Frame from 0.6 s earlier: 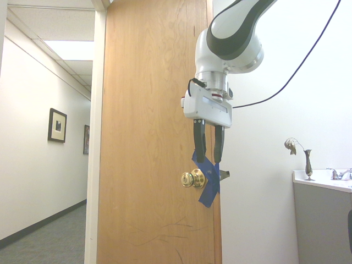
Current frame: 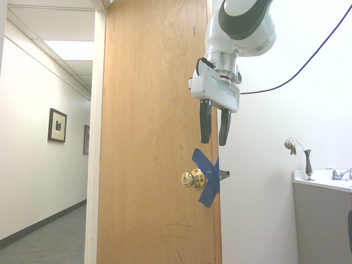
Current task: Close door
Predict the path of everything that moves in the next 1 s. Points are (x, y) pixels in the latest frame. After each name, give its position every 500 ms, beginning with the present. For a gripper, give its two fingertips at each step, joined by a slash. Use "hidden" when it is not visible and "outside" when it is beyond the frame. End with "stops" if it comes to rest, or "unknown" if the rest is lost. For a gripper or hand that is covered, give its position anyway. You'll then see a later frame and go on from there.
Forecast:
robot gripper: (205, 142)/(222, 145) (221, 131)/(239, 135) (223, 139)/(241, 141)

